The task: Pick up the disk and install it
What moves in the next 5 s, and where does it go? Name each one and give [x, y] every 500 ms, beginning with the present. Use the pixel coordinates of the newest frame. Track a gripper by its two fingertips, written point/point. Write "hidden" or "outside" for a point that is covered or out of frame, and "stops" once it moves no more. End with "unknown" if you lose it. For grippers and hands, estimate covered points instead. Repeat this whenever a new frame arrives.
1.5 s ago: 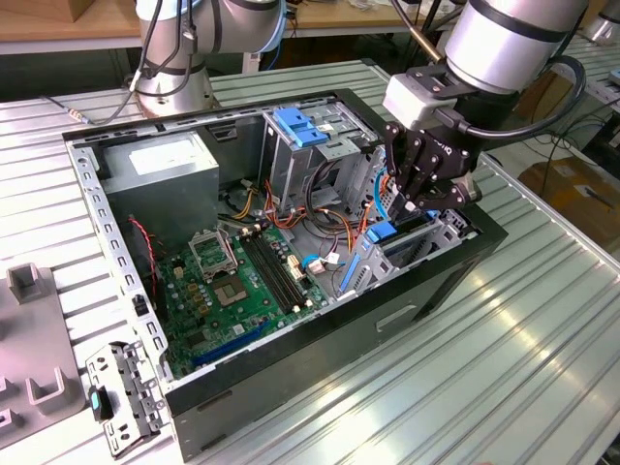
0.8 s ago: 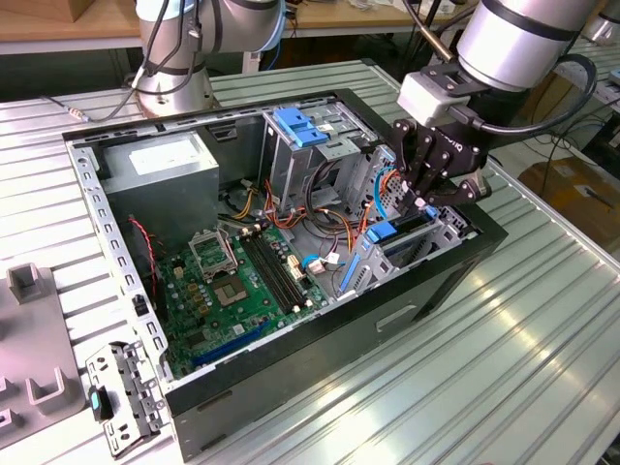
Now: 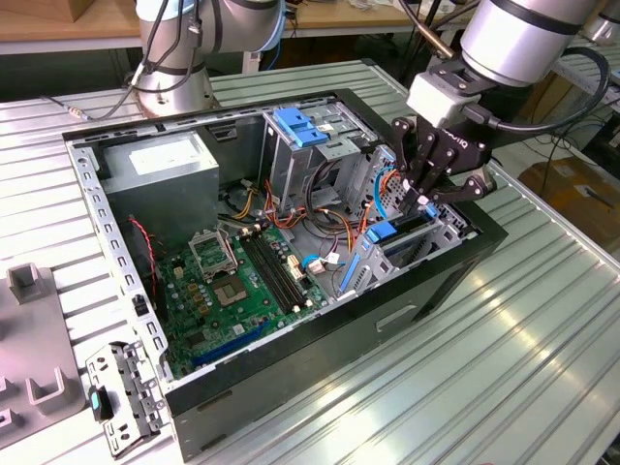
gripper: [410, 206]/[410, 207] [411, 206]/[411, 206] [412, 206]/[412, 206] [416, 203]/[417, 203] [420, 198]/[420, 199] [423, 193]/[424, 194] [427, 186]/[427, 187] [428, 185]/[428, 185] [429, 183]/[429, 183] [430, 179]/[430, 179] [428, 171]/[428, 172]

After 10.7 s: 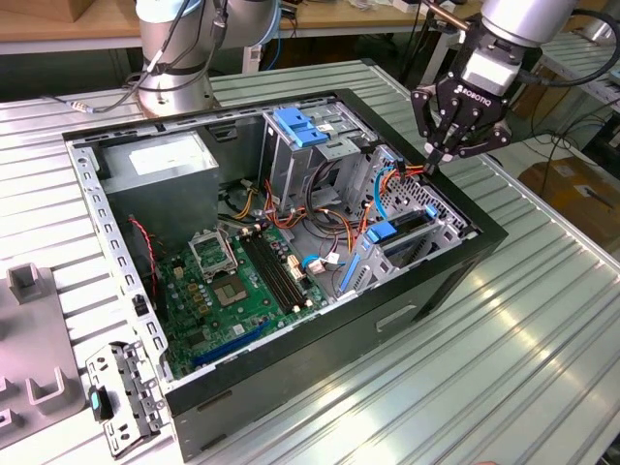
gripper: [430, 166]/[430, 166] [430, 166]/[430, 166] [431, 164]/[432, 164] [433, 161]/[433, 162] [436, 154]/[437, 154] [437, 153]/[438, 153] [438, 153]/[438, 153] [438, 153]/[438, 153] [441, 152]/[441, 152] [445, 151]/[445, 151] [446, 150]/[447, 150]

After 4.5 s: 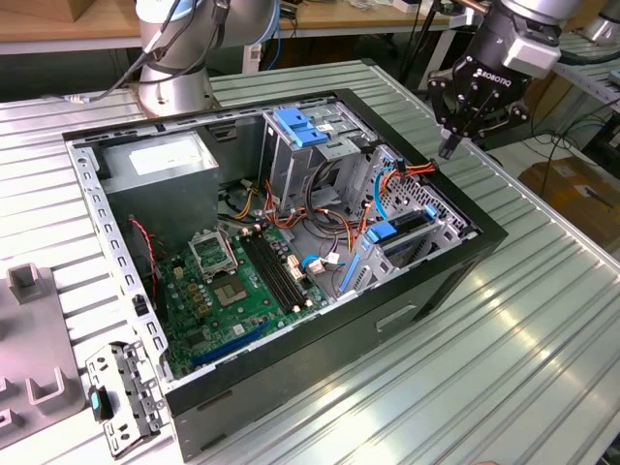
gripper: [445, 151]/[445, 151] [446, 150]/[447, 150] [444, 151]/[450, 152] [441, 155]/[449, 157] [438, 159]/[448, 161] [437, 160]/[449, 162] [434, 161]/[449, 164] [429, 163]/[444, 165] [425, 161]/[440, 163] [431, 162]/[436, 163] [431, 162]/[436, 162]

